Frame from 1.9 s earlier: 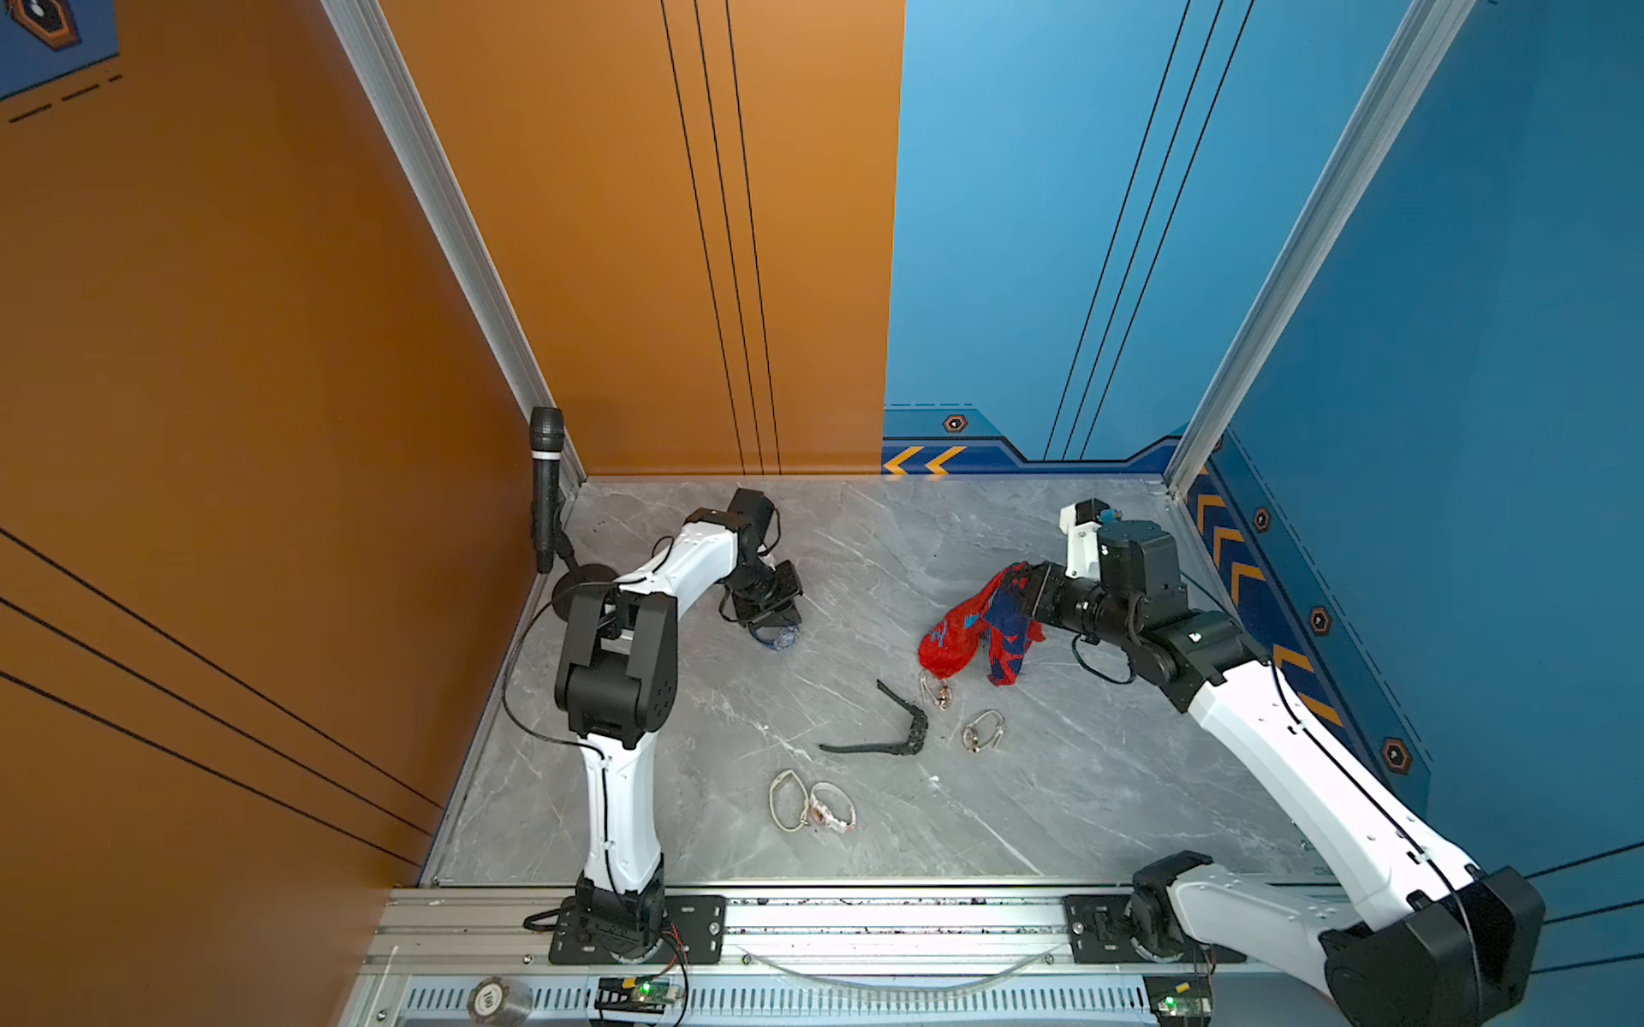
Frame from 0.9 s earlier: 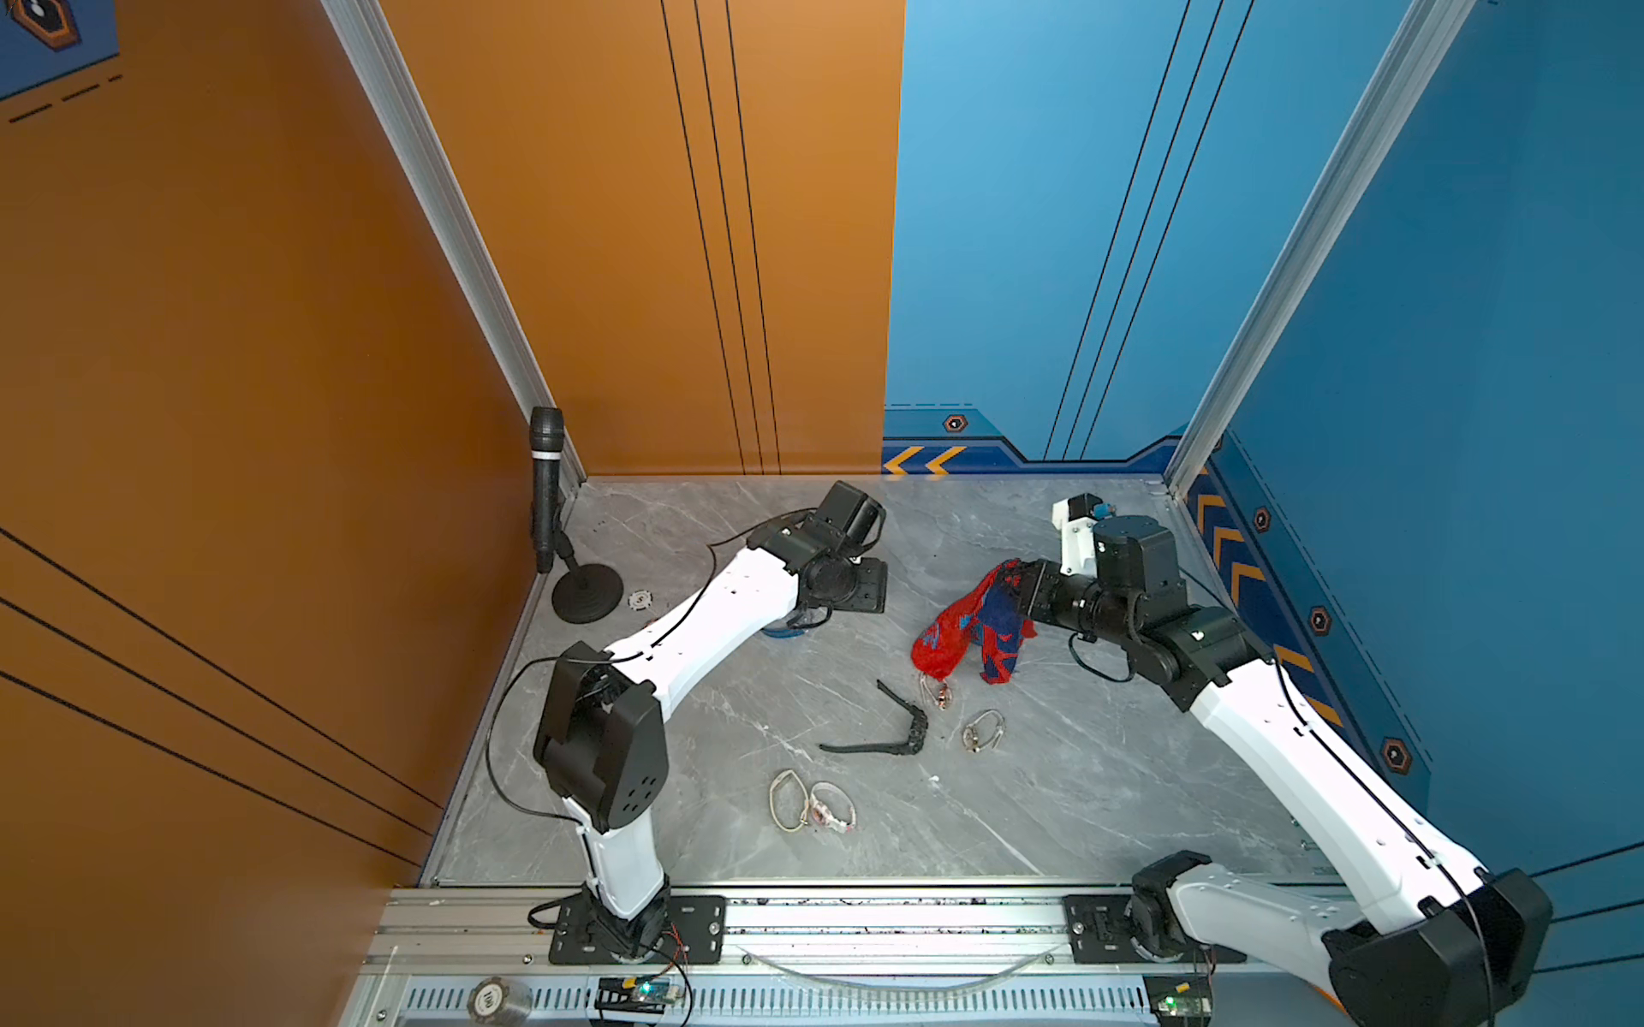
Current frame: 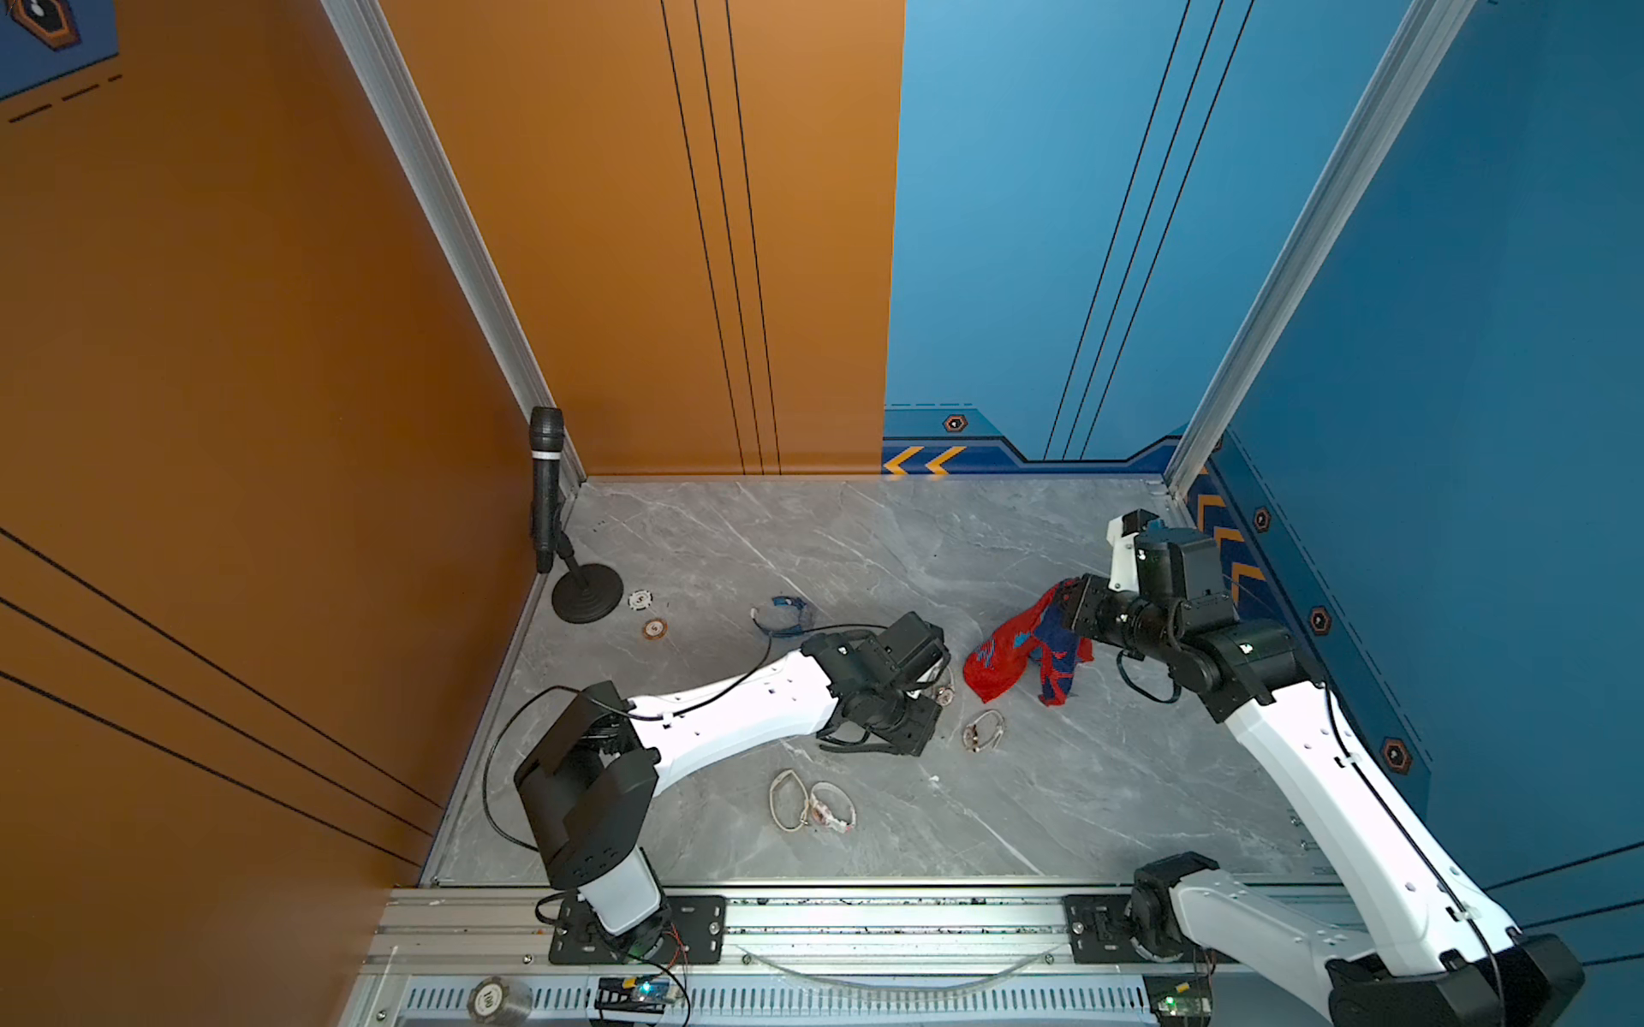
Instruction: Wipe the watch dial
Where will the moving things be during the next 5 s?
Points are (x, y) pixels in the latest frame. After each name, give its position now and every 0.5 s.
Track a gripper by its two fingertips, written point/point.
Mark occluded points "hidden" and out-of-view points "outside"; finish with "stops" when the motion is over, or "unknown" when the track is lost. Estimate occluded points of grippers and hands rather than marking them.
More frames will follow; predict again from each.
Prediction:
red and blue cloth: (1033, 644) (1032, 647) (1030, 650) (1030, 652) (1023, 625) (973, 609) (921, 618) (896, 623) (882, 620) (875, 624) (874, 636)
black watch: (894, 727) (894, 728) (894, 733) (894, 742) (882, 701) (882, 658) (884, 653) (870, 650) (858, 644) stops
robot's left gripper: (897, 718)/(929, 734) (897, 740)/(924, 757) (898, 753)/(915, 764) (905, 759)/(907, 760) (898, 697)/(900, 698) (910, 670)/(911, 672) (910, 648)/(911, 650) (894, 637)/(895, 639) (882, 626)/(883, 627) (877, 636)/(878, 638) (876, 641)/(877, 642)
robot's right gripper: (1064, 596)/(1066, 597) (1061, 600)/(1063, 601) (1058, 604)/(1060, 604) (1055, 608)/(1056, 608) (1053, 582)/(1055, 582) (989, 544)/(990, 545) (911, 580)/(913, 580) (884, 581)/(885, 581) (890, 580)/(892, 580) (875, 599)/(877, 599) (867, 602)/(869, 602)

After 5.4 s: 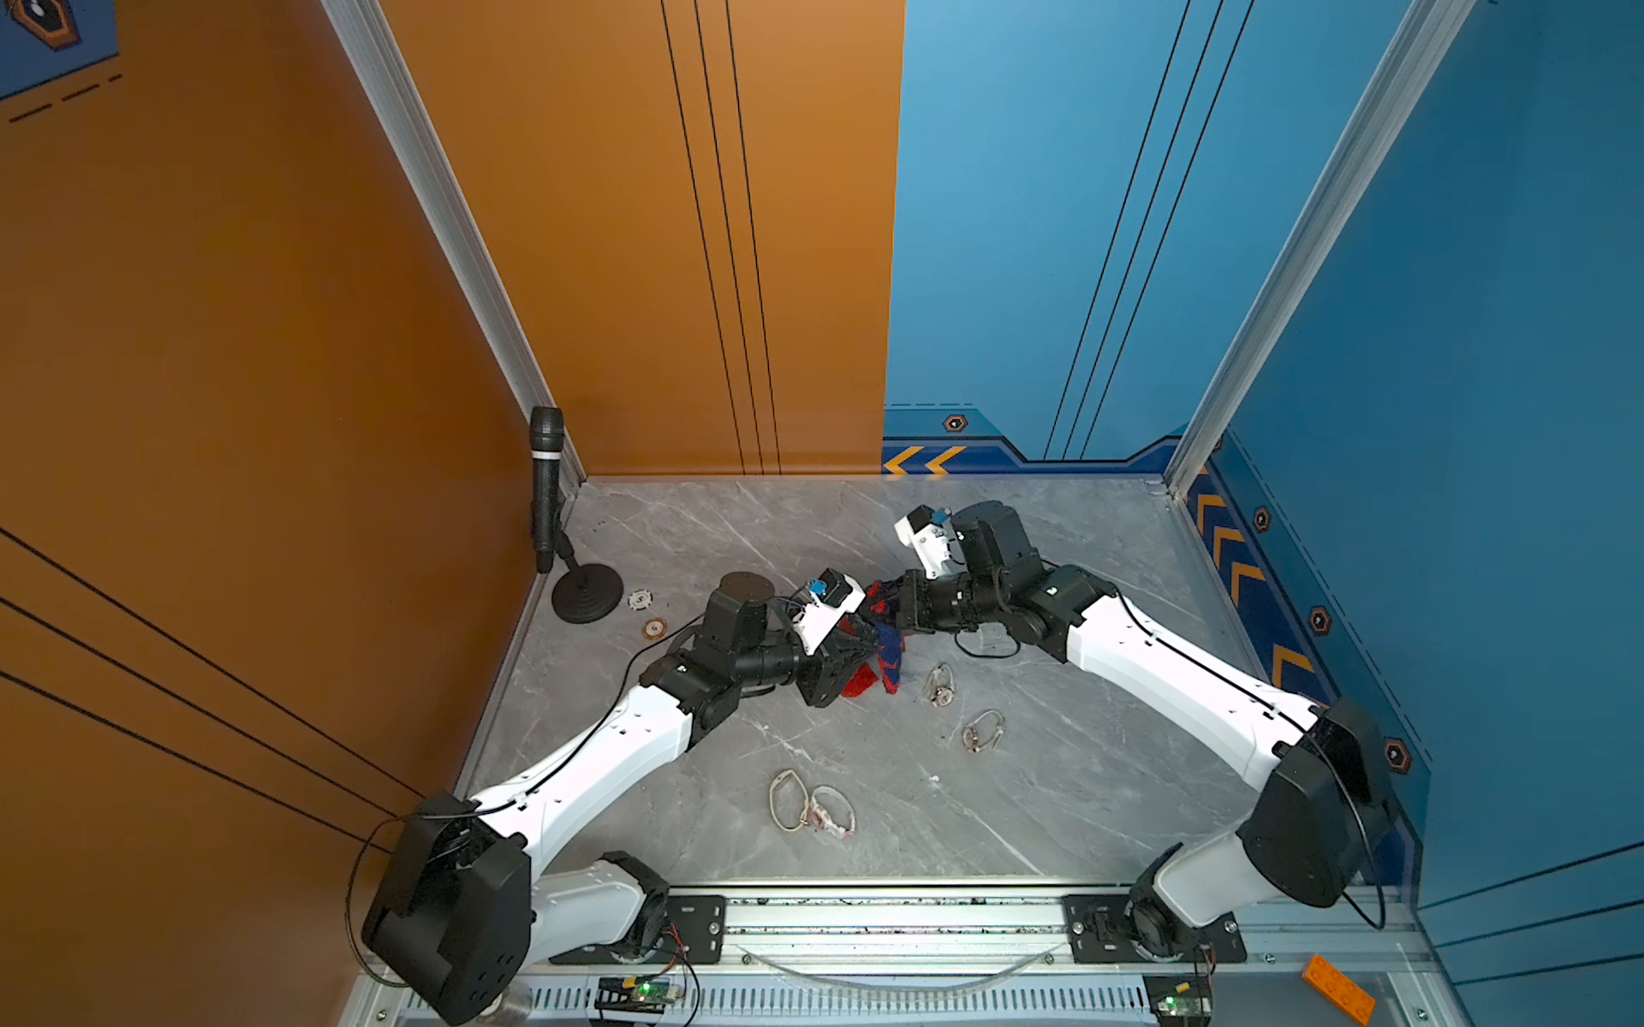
red and blue cloth: (876, 642) (876, 639) (873, 647) (876, 657) (886, 652) (894, 658) (896, 663) stops
robot's right gripper: (867, 611)/(868, 611) (860, 609)/(861, 610) (865, 620)/(866, 621) (872, 631)/(873, 631) (877, 631)/(878, 632) (897, 625)/(899, 626) (899, 620)/(901, 621) (881, 624)/(882, 624) (864, 628)/(865, 628) (899, 630)/(900, 630) (875, 627)/(876, 627)

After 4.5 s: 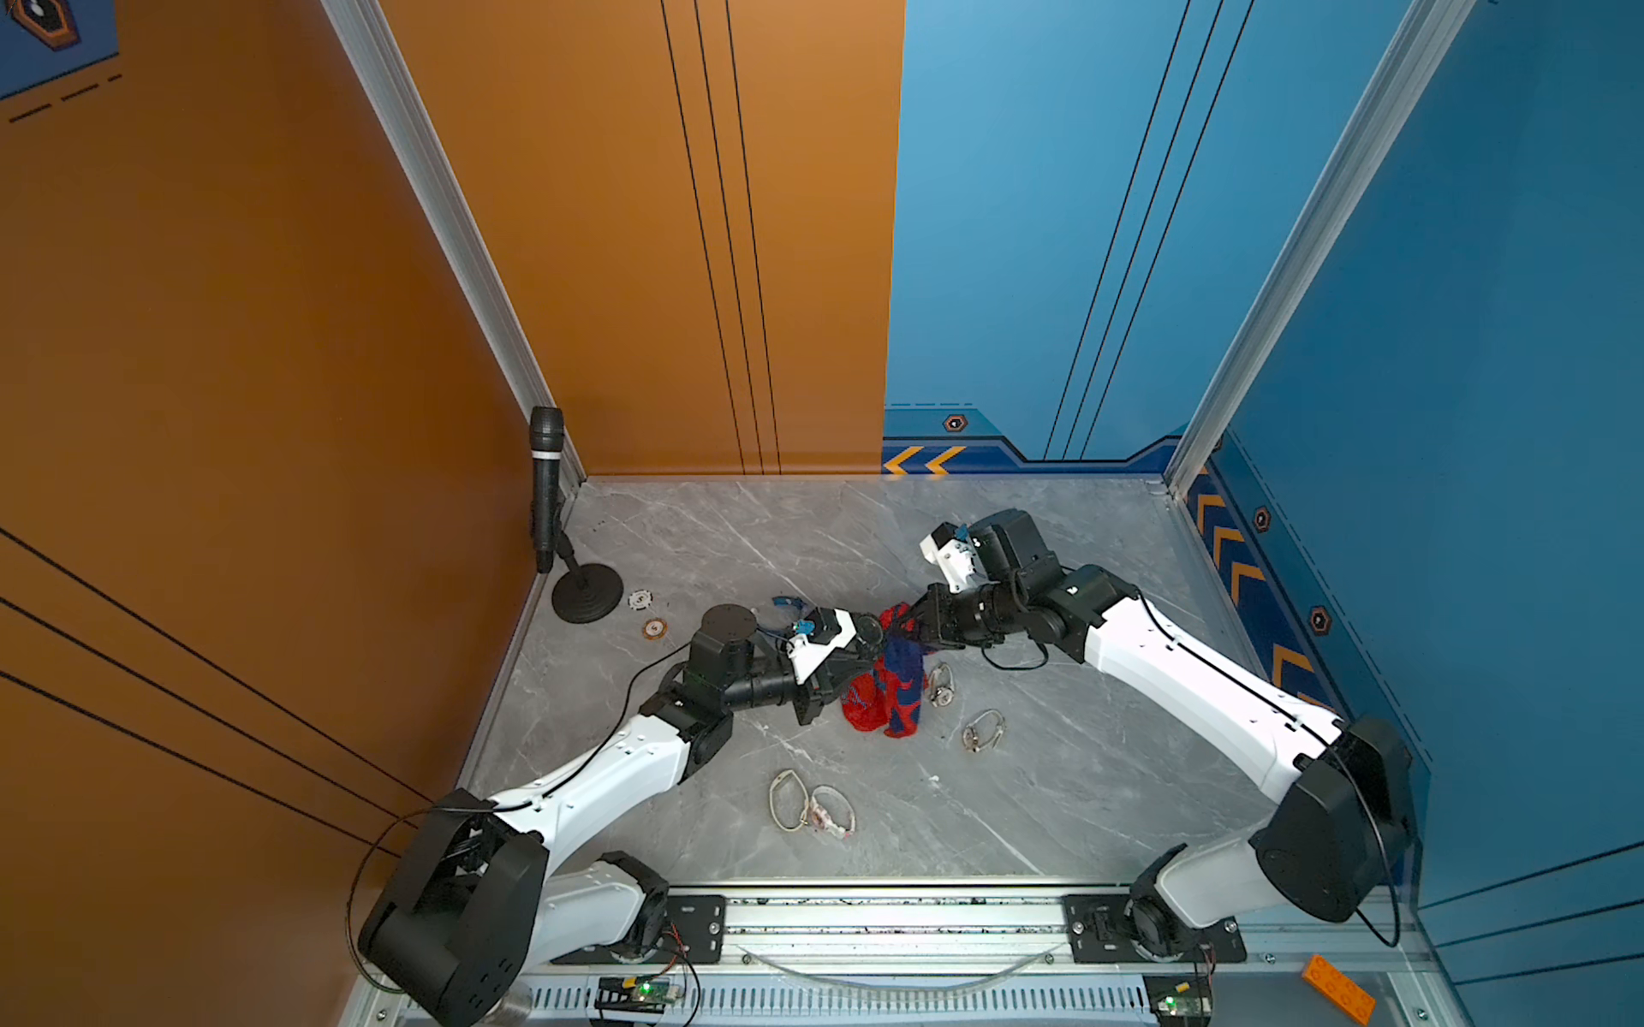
red and blue cloth: (886, 678) (889, 673) (897, 668) (891, 662) (884, 670) (902, 655) (881, 655) (879, 662) (975, 583) (1061, 639) (1035, 657)
robot's right gripper: (899, 630)/(900, 630) (875, 627)/(876, 627) (904, 626)/(905, 626) (883, 619)/(884, 619) (881, 631)/(883, 631) (900, 607)/(901, 607) (861, 621)/(862, 621) (876, 621)/(877, 622) (988, 533)/(989, 534) (1043, 590)/(1044, 591) (1009, 621)/(1024, 624)

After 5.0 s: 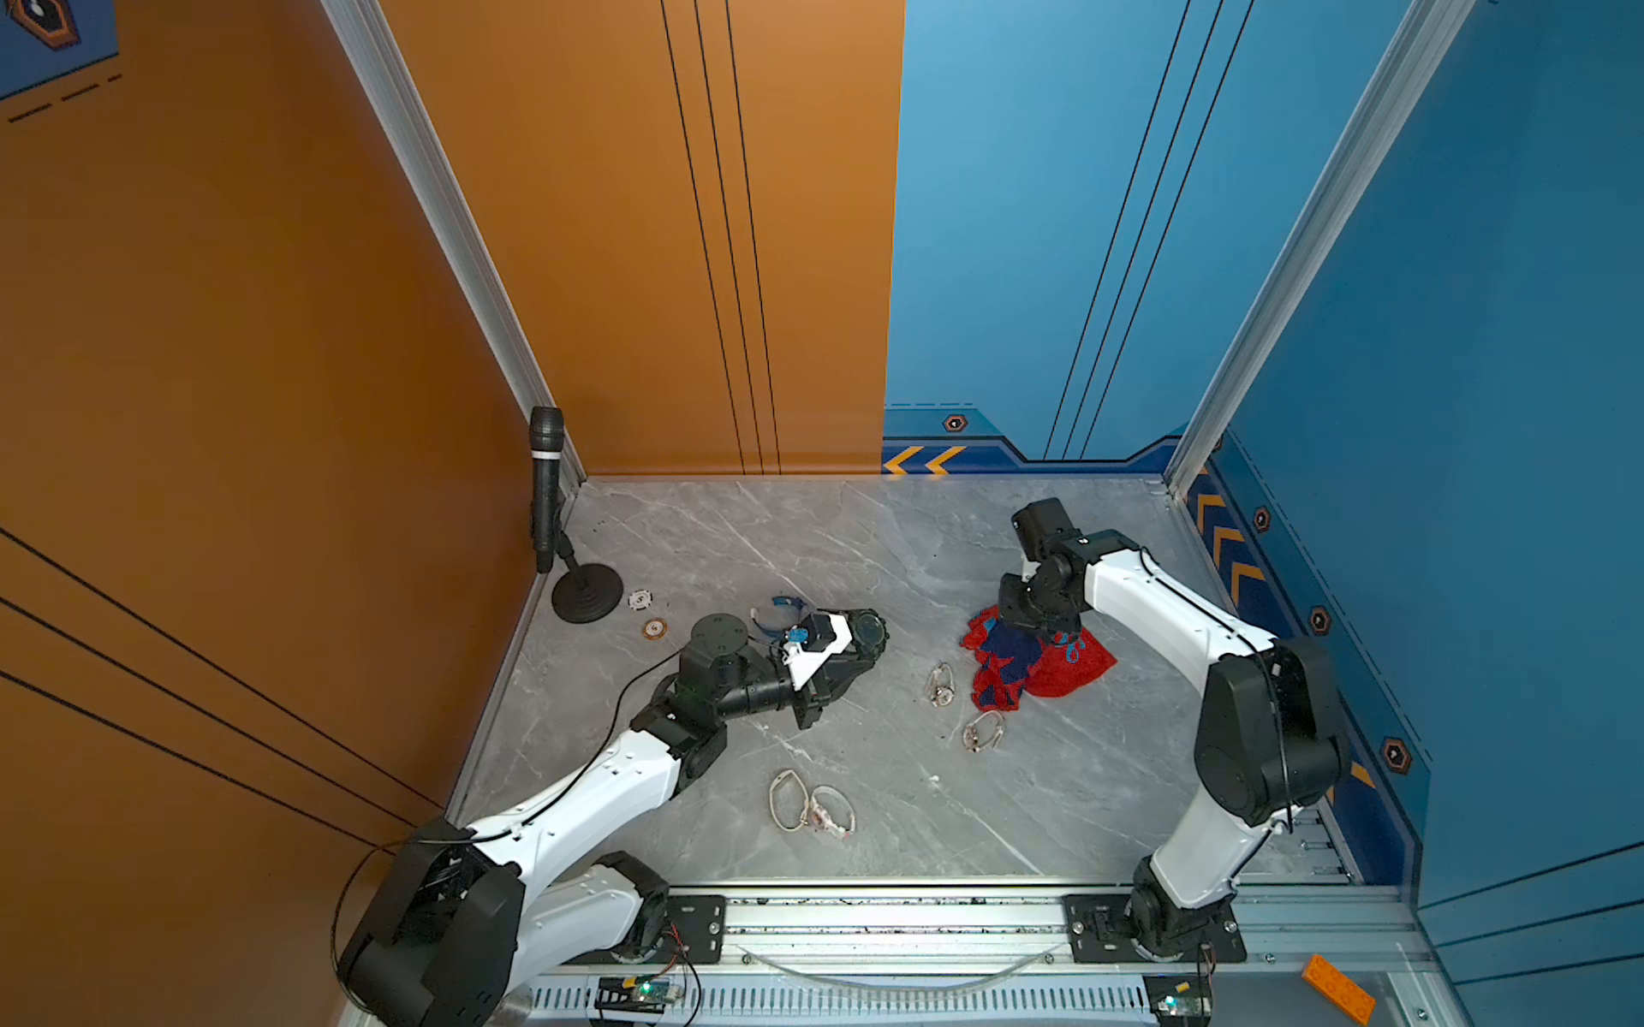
red and blue cloth: (1035, 657) (1038, 660) (1045, 655) (1005, 657) (995, 660) (988, 659) (982, 649) (989, 649) (1015, 637) (1036, 629) (1037, 630)
black watch: (853, 647) (858, 652) (917, 652) (932, 639) (931, 639) (924, 635) (918, 630) (919, 613) (908, 592) (866, 622) (860, 622)
robot's left gripper: (872, 663)/(872, 665) (876, 671)/(876, 672) (929, 669)/(929, 671) (958, 654)/(959, 655) (955, 659)/(955, 660) (949, 649)/(949, 650) (948, 639)/(948, 640) (934, 639)/(934, 640) (929, 583)/(929, 584) (885, 624)/(886, 625) (878, 626)/(879, 629)
robot's right gripper: (1009, 621)/(1024, 624) (1013, 639)/(1022, 638) (1026, 612)/(1028, 612) (981, 605)/(983, 606) (955, 615)/(956, 616) (968, 614)/(969, 614) (951, 601)/(952, 602) (981, 613)/(983, 613) (1071, 572)/(1072, 573) stops

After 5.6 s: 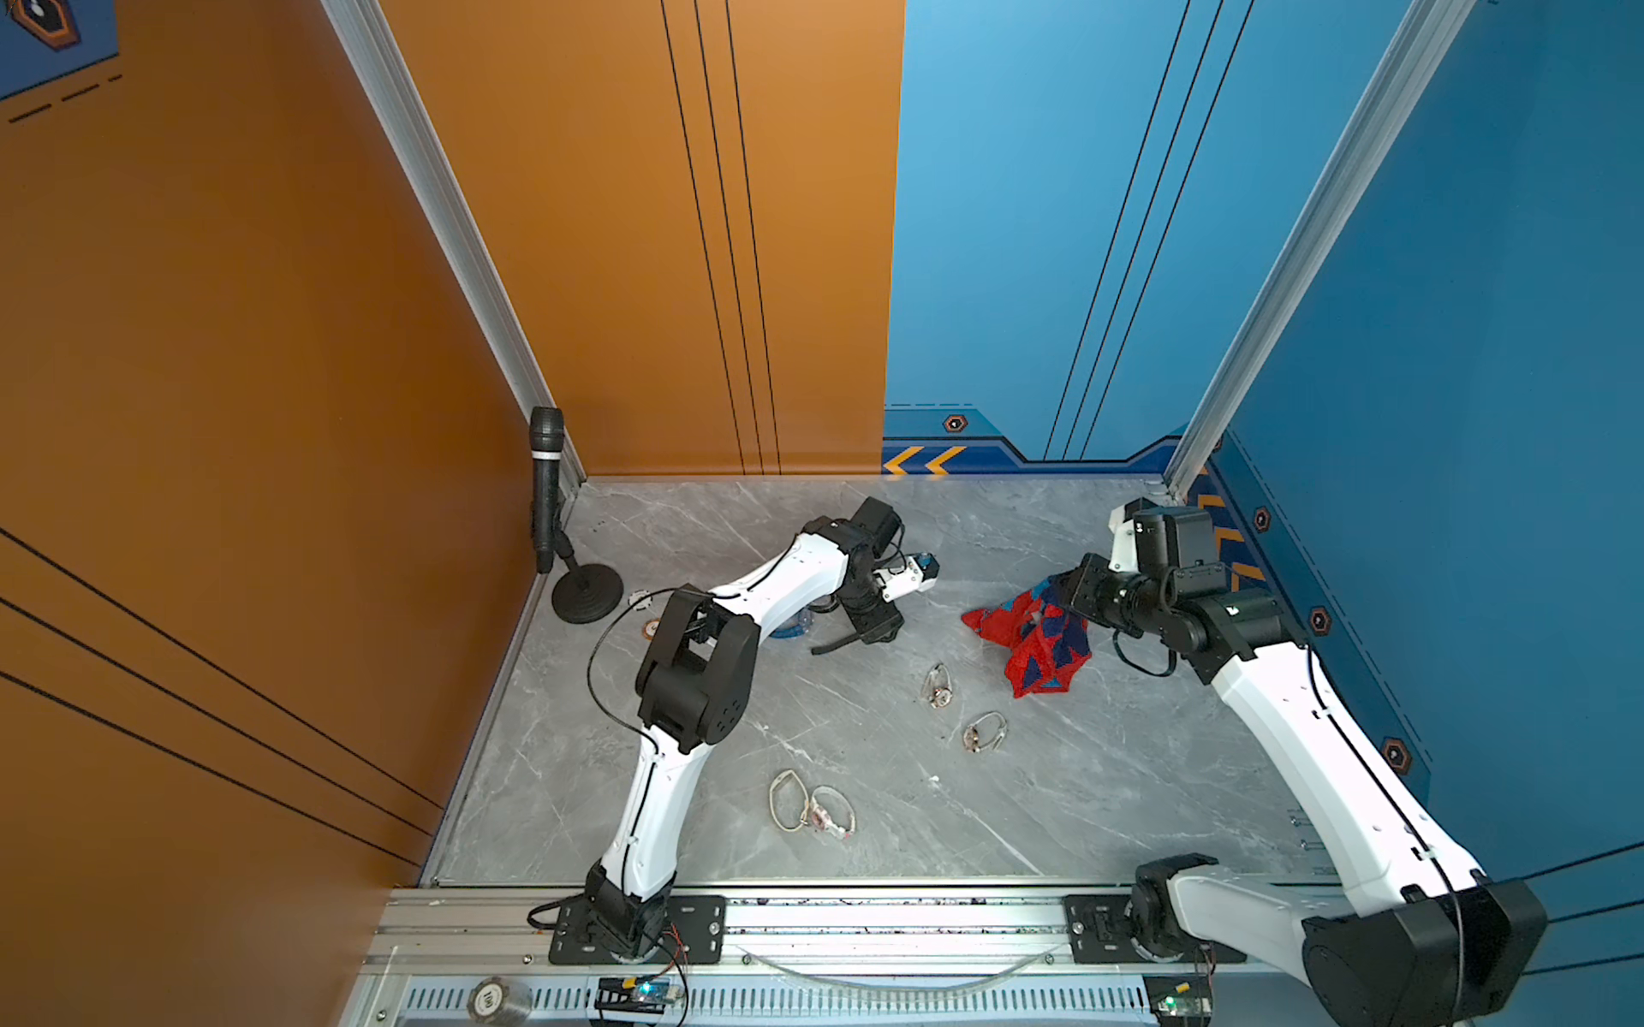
red and blue cloth: (1035, 634) (1035, 642) (1045, 655) (1045, 665) (1045, 666) (1045, 668) (1045, 668) (1026, 653) (963, 629) (941, 640) (942, 644)
small rose-gold watch: (940, 686) (940, 686) (940, 686) (940, 686) (940, 686) (939, 686) (936, 688) (926, 648) (904, 585) (924, 573) (933, 572)
robot's left gripper: (876, 612)/(890, 637) (915, 621)/(935, 640) (930, 669)/(950, 674) (942, 667)/(958, 670) (943, 675)/(956, 678) (944, 680)/(955, 683) (950, 690)/(950, 690) (947, 621)/(947, 621) (913, 577)/(913, 577) (925, 562)/(925, 562) (938, 564)/(938, 564)
robot's right gripper: (1063, 584)/(1064, 585) (1070, 596)/(1071, 597) (1081, 615)/(1083, 615) (1077, 632)/(1079, 633) (1075, 633)/(1077, 634) (1074, 633)/(1076, 634) (1073, 634)/(1075, 634) (1039, 607)/(1041, 607) (962, 565)/(964, 565) (948, 580)/(949, 580) (937, 585)/(938, 585)

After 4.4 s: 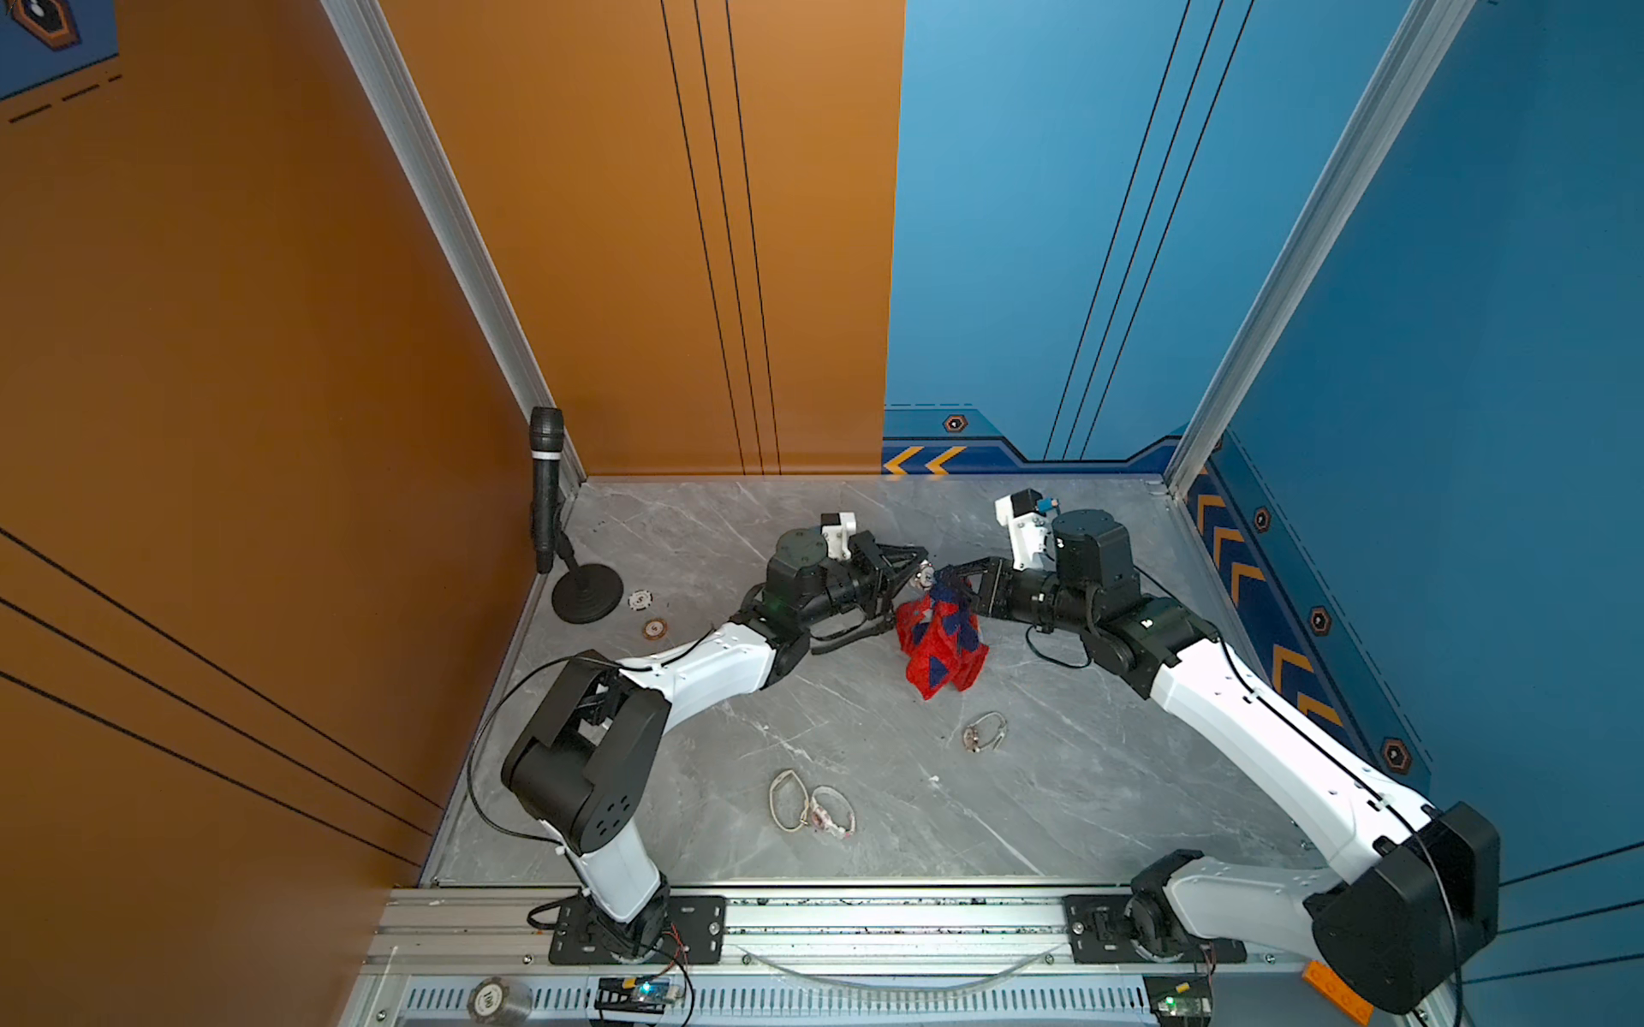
small rose-gold watch: (922, 573) (932, 573) (937, 570) (933, 570) (935, 570) (936, 575) (930, 586) (928, 587) (930, 593) (944, 603) (950, 573)
robot's left gripper: (926, 555)/(926, 555) (936, 566)/(936, 566) (949, 554)/(949, 554) (935, 552)/(935, 552) (940, 556)/(940, 556) (939, 557)/(939, 557) (933, 568)/(933, 568) (932, 569)/(932, 569) (933, 579)/(933, 579) (949, 586)/(949, 586) (955, 553)/(955, 553)
robot's right gripper: (948, 576)/(949, 577) (938, 584)/(939, 585) (956, 597)/(957, 598) (973, 579)/(974, 579) (942, 578)/(943, 578) (965, 587)/(966, 587) (941, 585)/(942, 585) (966, 593)/(967, 593) (1002, 580)/(1004, 581) (984, 572)/(985, 572) (959, 578)/(961, 579)

